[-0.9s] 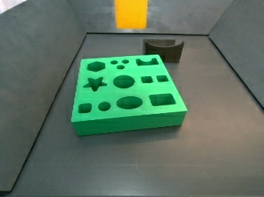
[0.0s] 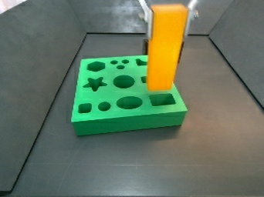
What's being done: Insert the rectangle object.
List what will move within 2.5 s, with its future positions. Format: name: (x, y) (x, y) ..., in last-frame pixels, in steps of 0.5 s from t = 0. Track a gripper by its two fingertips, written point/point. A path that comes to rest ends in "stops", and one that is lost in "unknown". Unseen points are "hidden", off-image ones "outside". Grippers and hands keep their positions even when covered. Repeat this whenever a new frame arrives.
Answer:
orange rectangular block: (165, 48) (174, 56) (167, 62) (166, 69) (167, 76) (167, 83)
robot gripper: (149, 38)/(186, 36) (159, 46)/(196, 44) (152, 53)/(188, 51) (152, 61)/(186, 59) (154, 69)/(186, 67) (156, 78)/(186, 74)

